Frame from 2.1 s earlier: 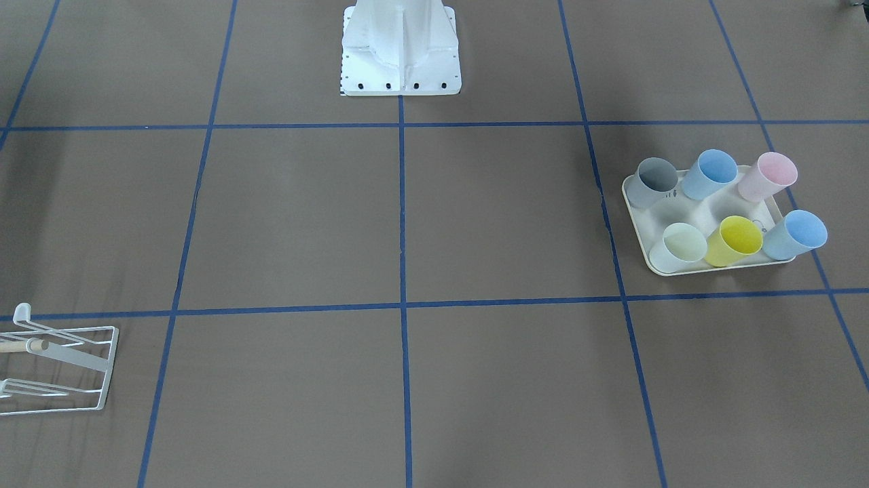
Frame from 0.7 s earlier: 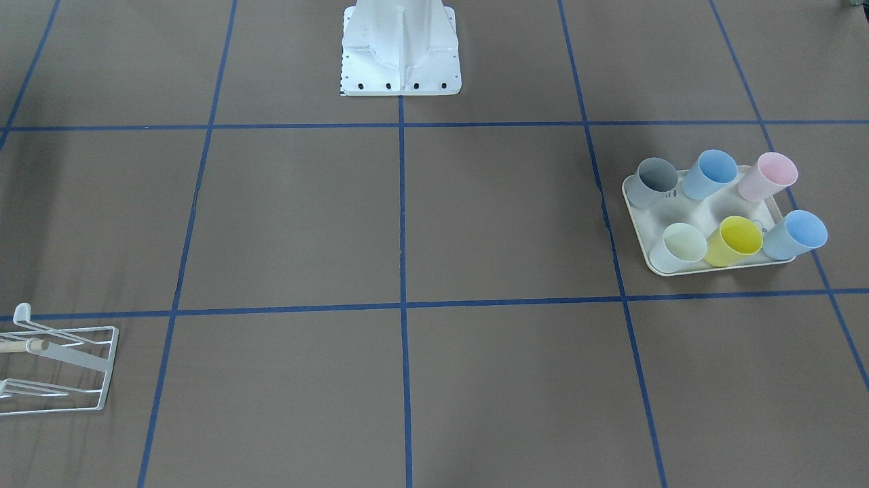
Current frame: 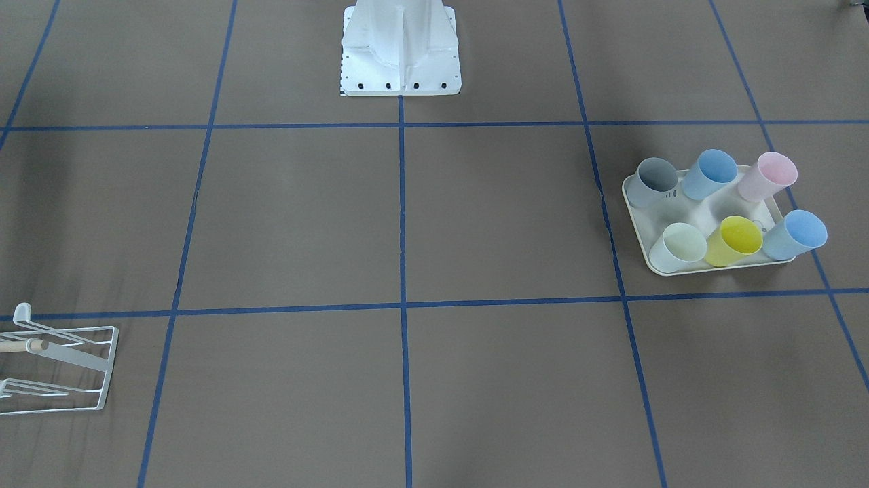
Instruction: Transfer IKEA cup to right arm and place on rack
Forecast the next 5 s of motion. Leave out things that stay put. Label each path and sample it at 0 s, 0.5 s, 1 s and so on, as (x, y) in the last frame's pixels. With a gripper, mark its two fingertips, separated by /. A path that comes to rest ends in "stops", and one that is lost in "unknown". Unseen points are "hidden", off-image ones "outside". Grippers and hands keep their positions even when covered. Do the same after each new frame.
light blue cup: (794, 235) (794, 235) (794, 235) (794, 235) (794, 235) (798, 233) (804, 230) hidden hidden (812, 331) (689, 301)
robot's left gripper: outside outside/(841, 229) (860, 237)/(815, 231) (846, 238)/(808, 232) (834, 238)/(806, 234) (817, 236)/(805, 234) (815, 231)/(814, 230) outside outside outside (686, 301)/(686, 301)
robot's right gripper: outside outside outside outside outside outside outside outside outside (5, 261)/outside (128, 245)/(98, 257)

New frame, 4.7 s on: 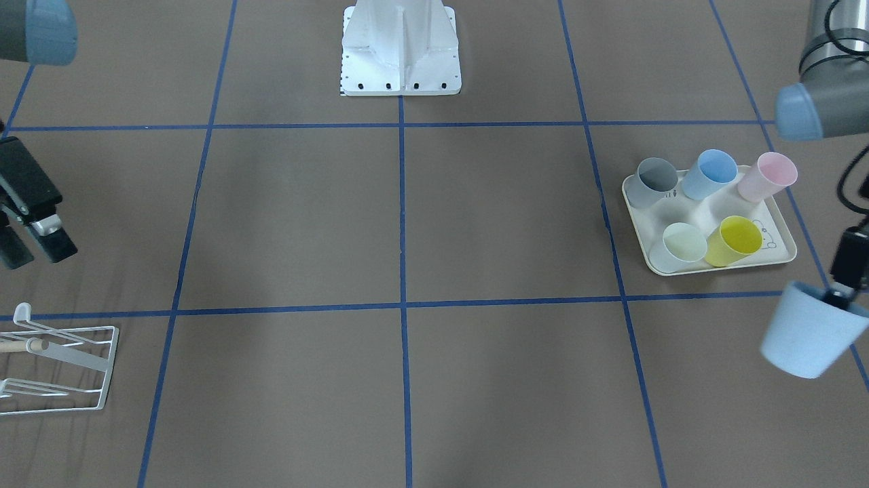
light blue cup: (812, 331) (588, 277) (473, 251) (453, 239) (419, 205) (378, 179) (349, 161) (338, 154) (330, 153) (322, 155) hidden
robot's left gripper: (842, 317)/(841, 317) (569, 274)/(569, 273) (490, 252)/(490, 252) (460, 243)/(461, 243) (422, 208)/(422, 207) (380, 182)/(381, 182) (353, 166)/(353, 166) (342, 161)/(343, 160) (342, 160)/(343, 160) (344, 168)/(360, 147) (349, 170)/(371, 143)
robot's right gripper: (61, 258)/(19, 265) (175, 224)/(152, 243) (256, 186)/(241, 219) (308, 158)/(299, 197) (333, 145)/(322, 188) (334, 149)/(323, 190) (332, 159)/(321, 198) (331, 161)/(321, 199) (334, 166)/(325, 200) (331, 174)/(324, 202) (252, 204)/(253, 231)

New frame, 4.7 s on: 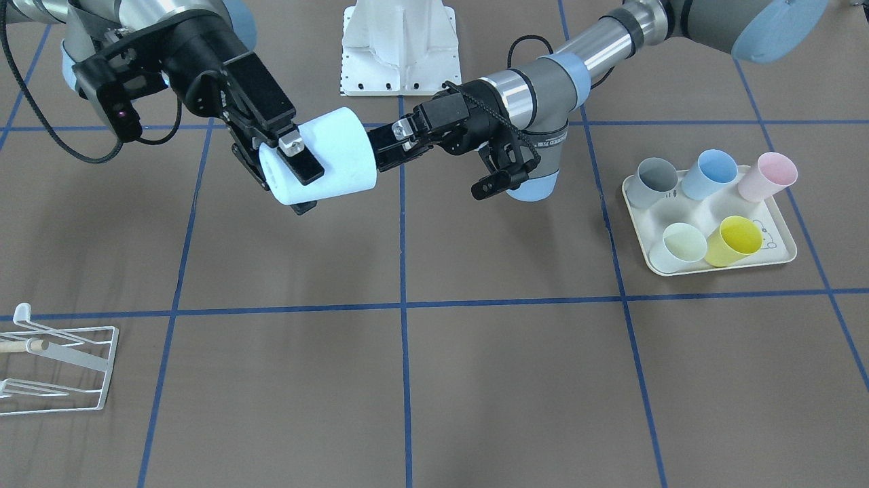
robot's left gripper: (348, 169)/(369, 143) (352, 172)/(373, 144) (380, 212)/(379, 174) (532, 251)/(517, 212) (654, 240)/(641, 199) (667, 238)/(654, 198) (669, 240)/(656, 202) (671, 240)/(658, 203) stops
robot's right gripper: (314, 180)/(308, 208) (169, 239)/(176, 262) outside outside outside outside outside outside outside outside outside

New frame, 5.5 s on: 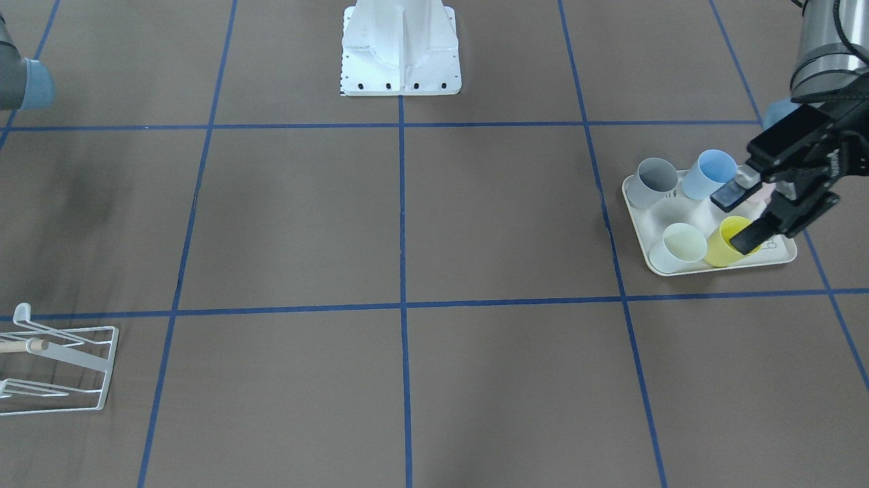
yellow cup: (733, 241) (733, 241) (733, 241) (733, 241) (733, 241) (733, 241) (733, 239) (748, 240) (778, 244) (809, 247) (753, 281)
robot's left gripper: (734, 247)/(716, 207) outside/(828, 222) outside outside/(834, 259) (814, 256)/(760, 242) (785, 249)/(738, 235) (763, 245)/(749, 241) (755, 243)/(754, 243) (760, 229)/(758, 228) (837, 239)/(835, 238) (841, 277)/(839, 277)
robot's right gripper: outside outside outside outside outside outside (2, 208)/outside (4, 207)/outside (5, 206)/outside (10, 206)/outside (16, 208)/(2, 231)

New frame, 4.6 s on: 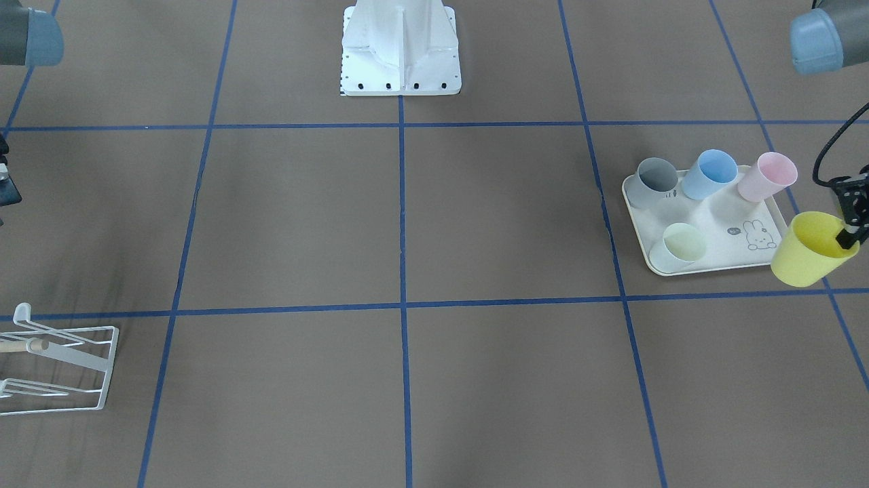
yellow cup: (813, 248) (742, 287) (661, 306) (546, 259) (449, 219) (449, 217) (424, 209) (388, 198) (365, 188) (351, 178) (344, 174)
robot's left gripper: (847, 245)/(845, 245) (822, 281)/(820, 281) (676, 302)/(676, 302) (540, 248)/(540, 247) (464, 225)/(464, 224) (467, 226)/(467, 225) (419, 207)/(419, 206) (399, 204)/(399, 203) (379, 192)/(380, 192) (366, 182)/(366, 182) (358, 178)/(358, 178)
robot's right gripper: (11, 206)/outside (17, 208)/(4, 231) (39, 204)/(34, 230) (125, 196)/(127, 226) (245, 174)/(248, 210) (335, 156)/(335, 195) (341, 161)/(344, 199) (341, 166)/(343, 204) (339, 168)/(342, 206) (339, 173)/(341, 210) (338, 175)/(340, 211)

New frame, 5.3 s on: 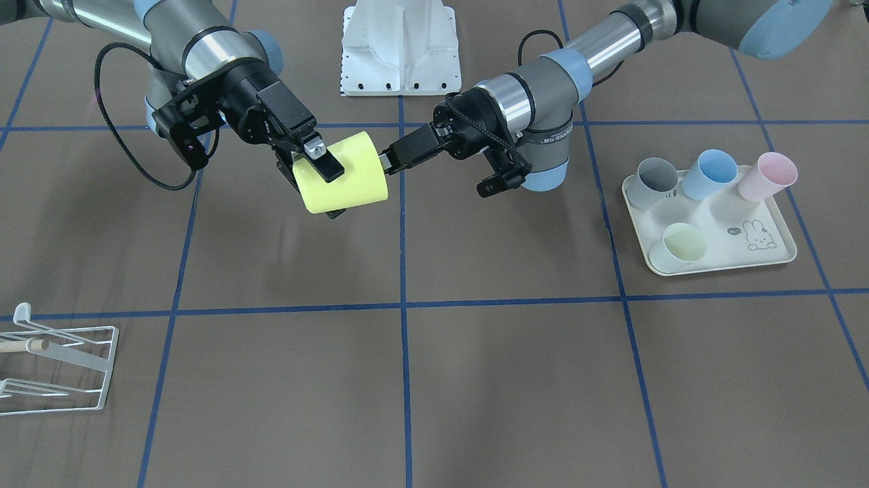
yellow cup: (341, 172) (332, 176) (308, 190) (240, 236) hidden hidden hidden hidden hidden hidden hidden
robot's left gripper: (356, 177)/(356, 177) (355, 174)/(355, 173) (359, 178)/(369, 162) (374, 195)/(384, 170) (388, 227)/(376, 195) (401, 216)/(374, 180) (410, 216)/(383, 181) stops
robot's right gripper: (338, 177)/(340, 212) (338, 192)/(340, 217) (318, 200)/(322, 226) (234, 261)/(239, 284) (34, 378)/(27, 379) outside outside outside outside outside outside

